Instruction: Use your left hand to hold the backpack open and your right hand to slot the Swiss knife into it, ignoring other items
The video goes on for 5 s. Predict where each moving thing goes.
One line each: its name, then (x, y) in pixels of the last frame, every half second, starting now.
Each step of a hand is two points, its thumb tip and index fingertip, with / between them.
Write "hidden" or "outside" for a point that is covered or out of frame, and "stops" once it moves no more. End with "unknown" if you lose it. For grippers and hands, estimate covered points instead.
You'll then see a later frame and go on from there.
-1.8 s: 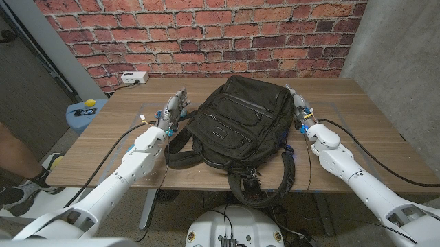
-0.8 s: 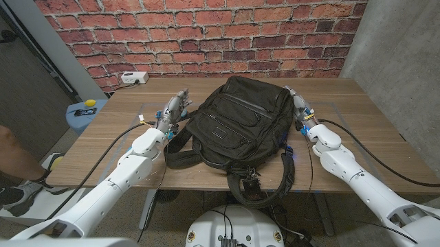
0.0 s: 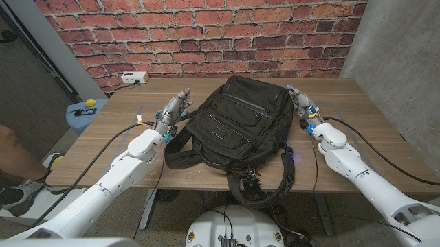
left robot hand: (192, 102)/(189, 89) (192, 102)/(190, 88) (191, 102)/(190, 88) (189, 102)/(189, 88) (187, 101)/(187, 87) (186, 102)/(189, 87) (185, 106)/(190, 88) (184, 109)/(189, 87) (181, 113)/(189, 89) (179, 118)/(191, 93) (178, 119)/(191, 94)
right robot hand: (290, 98)/(287, 86) (291, 98)/(290, 85) (291, 98)/(290, 85) (291, 98)/(291, 86) (291, 99)/(292, 86) (292, 99)/(293, 86) (292, 98)/(294, 86) (293, 99)/(294, 87) (293, 100)/(295, 88) stops

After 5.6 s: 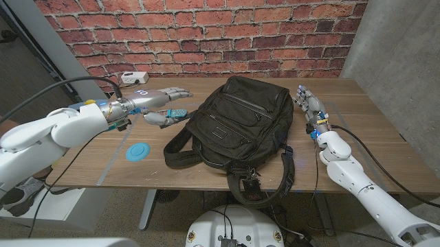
left robot hand: (178, 121)/(192, 95) (176, 123)/(193, 96) (174, 128)/(192, 103) (173, 129)/(191, 106) (175, 128)/(192, 106) (176, 128)/(191, 107) (177, 129)/(190, 107) (180, 130)/(190, 108) (183, 131)/(192, 109) (186, 131)/(194, 111) (189, 132)/(195, 114)
right robot hand: (294, 99)/(300, 86) (295, 99)/(302, 88) (297, 100)/(305, 89) (299, 101)/(307, 90) (300, 102)/(309, 91) (300, 102)/(310, 91) (301, 102)/(310, 91) (301, 103)/(310, 92) stops

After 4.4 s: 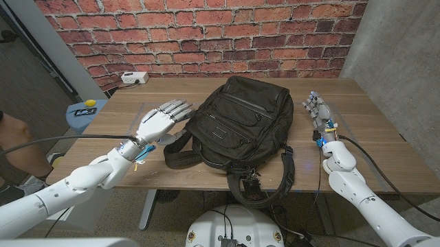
left robot hand: (186, 130)/(193, 110) (188, 132)/(195, 113) (191, 132)/(195, 119) (192, 130)/(194, 119) (192, 125)/(194, 115) (193, 119)/(194, 111) (194, 114)/(194, 106) (194, 109)/(193, 102) (195, 101)/(194, 94) (198, 95)/(196, 89) (201, 94)/(199, 88)
right robot hand: (303, 104)/(312, 93) (303, 104)/(313, 94) (303, 104)/(313, 94) (302, 104)/(311, 94) (300, 103)/(309, 93) (299, 102)/(308, 91) (299, 103)/(307, 91) (299, 103)/(304, 91) (299, 106)/(303, 94) (301, 109)/(303, 96) (302, 111)/(303, 98)

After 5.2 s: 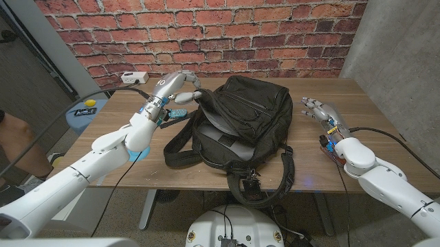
left robot hand: (201, 94)/(199, 88) (202, 92)/(200, 86) (202, 89)/(200, 84) (211, 85)/(208, 80) (214, 82)/(211, 78) (212, 78)/(209, 74) (215, 73)/(210, 69) (218, 69)/(213, 65) (221, 68)/(217, 63) (218, 65)/(213, 60) (215, 62)/(210, 58)
right robot hand: (302, 112)/(302, 99) (302, 114)/(302, 101) (303, 116)/(301, 104) (302, 117)/(300, 106) (303, 119)/(300, 107) (306, 119)/(300, 110) (304, 117)/(300, 111) (302, 117)/(301, 113) (299, 121)/(304, 115) (303, 124)/(310, 118) (308, 128)/(317, 121)

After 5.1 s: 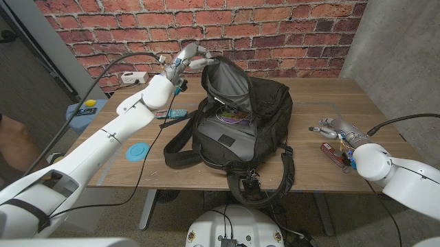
right robot hand: (309, 129)/(319, 122) (315, 133)/(327, 126) (321, 138)/(333, 130) (325, 143)/(337, 137) (328, 146)/(340, 140) (325, 148)/(339, 142) (323, 148)/(339, 144) (324, 150)/(340, 145) (325, 151)/(340, 146) stops

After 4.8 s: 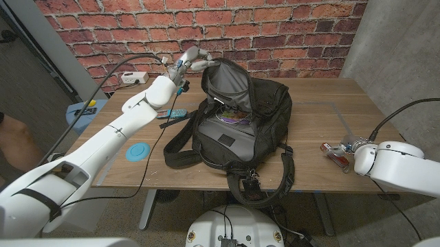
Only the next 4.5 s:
left robot hand: (215, 63)/(210, 58) (217, 63)/(212, 58) (218, 63)/(213, 59) (218, 64)/(214, 59) (219, 64)/(214, 60) (221, 65)/(216, 60) (221, 65)/(217, 60) stops

